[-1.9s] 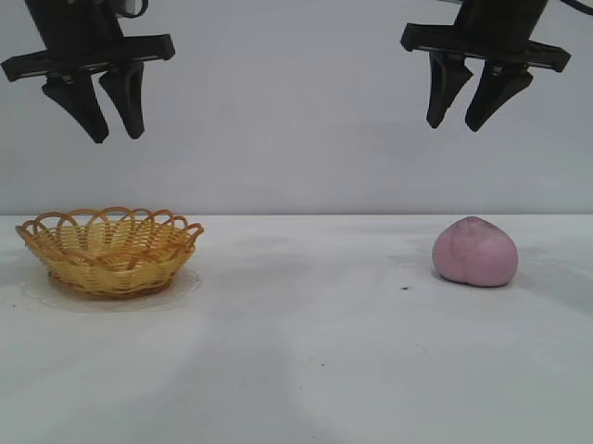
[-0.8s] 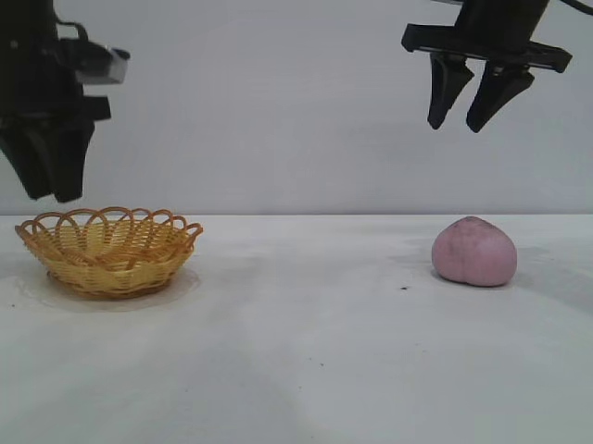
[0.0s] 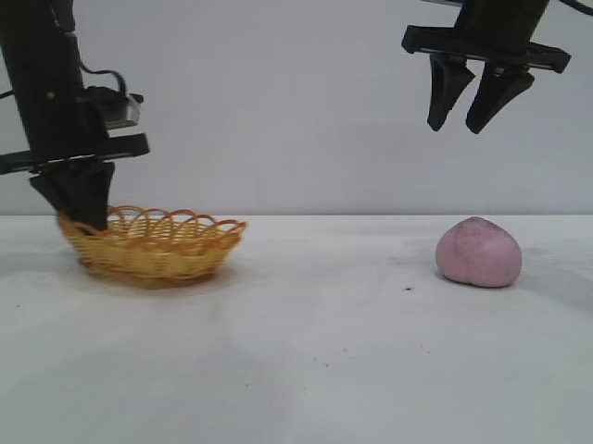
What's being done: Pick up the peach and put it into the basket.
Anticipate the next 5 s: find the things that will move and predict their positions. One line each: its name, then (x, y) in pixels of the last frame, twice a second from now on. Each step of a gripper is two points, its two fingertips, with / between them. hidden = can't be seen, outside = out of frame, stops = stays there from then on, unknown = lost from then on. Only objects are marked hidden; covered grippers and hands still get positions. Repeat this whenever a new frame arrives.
yellow wicker basket: (151, 244) (262, 210) (281, 236) (280, 254) stops
left gripper: (92, 230)/(99, 228) (180, 216)/(187, 201) (190, 255)/(197, 236) (153, 276)/(202, 239) (62, 223)/(105, 204) (0, 130)/(25, 127) outside outside outside outside outside
right gripper: (435, 130)/(475, 133) (441, 137)/(482, 141) (443, 139)/(484, 142) (442, 139)/(483, 142) (441, 139)/(482, 143) (440, 140)/(482, 144) (442, 153)/(484, 157) (444, 162)/(485, 166) (449, 168)/(491, 173) (454, 179)/(497, 183) (464, 230)/(485, 229)

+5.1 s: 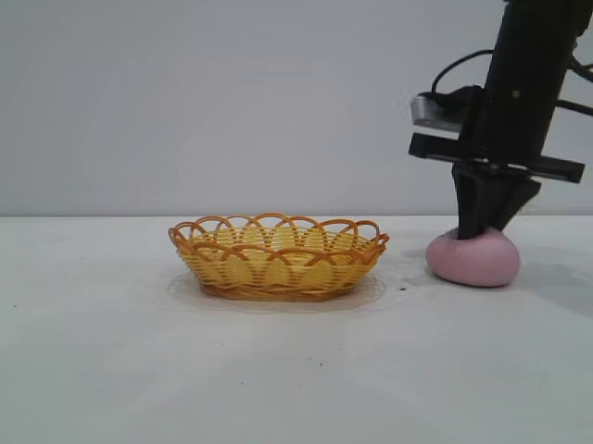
pink peach: (473, 256) (332, 152) (289, 237) (284, 245) stops
right gripper: (466, 239)/(483, 236) (334, 133)/(349, 130) (282, 221)/(299, 219) (295, 125)/(362, 137) (478, 144)/(551, 150) (507, 146)/(582, 150) outside outside outside outside outside

